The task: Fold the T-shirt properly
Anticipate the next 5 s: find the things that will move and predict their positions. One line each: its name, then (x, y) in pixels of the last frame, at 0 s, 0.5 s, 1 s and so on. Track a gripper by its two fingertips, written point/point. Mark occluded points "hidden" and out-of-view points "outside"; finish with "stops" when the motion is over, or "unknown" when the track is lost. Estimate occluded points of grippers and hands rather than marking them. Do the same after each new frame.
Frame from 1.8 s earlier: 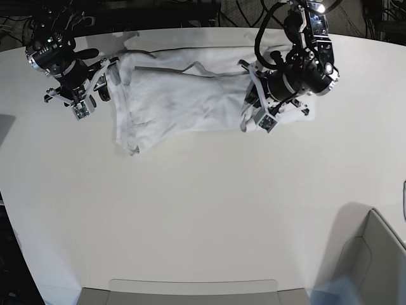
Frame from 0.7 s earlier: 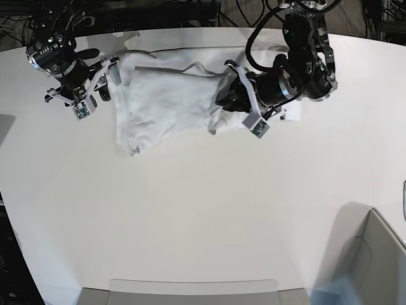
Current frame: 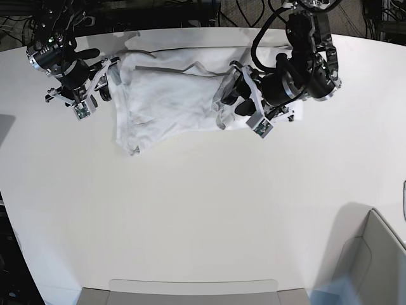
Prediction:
white T-shirt: (202, 91) (202, 91) (202, 91) (202, 91) (202, 91) (203, 91) (203, 92) (201, 101) (164, 135) (174, 135) (185, 135)
robot's left gripper: (229, 104)/(218, 93) (251, 105)/(243, 99) (213, 65)/(208, 59) (227, 91)/(222, 85) (242, 104)/(237, 98) (244, 104)/(239, 98) (244, 100)/(238, 94) (255, 103)/(249, 97) (289, 108)/(282, 104) (306, 99)/(299, 96) (305, 96)/(299, 92)
robot's right gripper: (105, 99)/(94, 103) (105, 98)/(94, 102) (105, 98)/(94, 102) (123, 111)/(111, 117) (115, 109)/(106, 112) (118, 105)/(108, 105) (153, 106)/(142, 108) (151, 124)/(149, 125) (97, 164)/(95, 163) (166, 160)/(163, 161) (204, 144)/(201, 145)

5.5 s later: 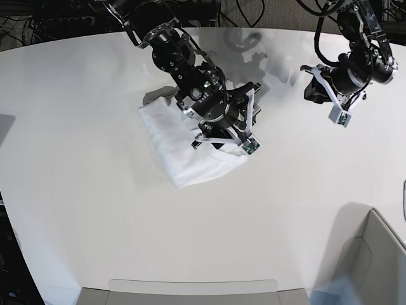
white T-shirt: (195, 135) (195, 135) (195, 133) (196, 131) (197, 130) (198, 132) (201, 141) (202, 147) (208, 152) (222, 165) (230, 173)
robot's left gripper: (304, 95)/(298, 92) (303, 96)/(297, 93) (303, 96)/(296, 92) (251, 106)/(251, 106) (218, 103)/(218, 102) (199, 79)/(199, 79) (241, 127)/(241, 127) (238, 153)/(238, 153) (186, 106)/(186, 106) (215, 103)/(215, 102) (261, 148)/(260, 148)
robot's right gripper: (247, 125)/(231, 137) (190, 143)/(179, 148) (206, 109)/(200, 112) (172, 177)/(166, 180) (176, 180)/(170, 183) (155, 168)/(149, 171) (168, 116)/(163, 121) (145, 147)/(139, 151) (136, 163)/(131, 165) (170, 137)/(166, 141) (176, 141)/(171, 145)

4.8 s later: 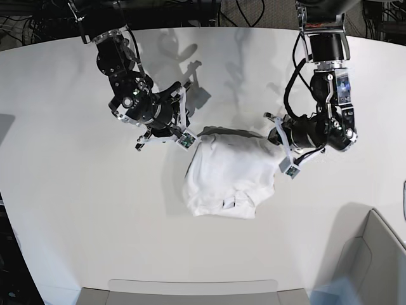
robot's left gripper: (263, 135)/(263, 135) (230, 160)/(229, 160) (222, 148)/(222, 148) (233, 161)/(233, 161) (300, 129)/(299, 128) (327, 75)/(327, 75) (323, 31)/(323, 31) (314, 6)/(314, 6) outside outside outside
robot's right gripper: (180, 126)/(176, 131) (186, 183)/(180, 187) (184, 164)/(179, 166) (131, 158)/(125, 160) (140, 95)/(134, 97) (163, 48)/(157, 49) (167, 16)/(161, 17) outside outside outside (92, 3)/(87, 3)

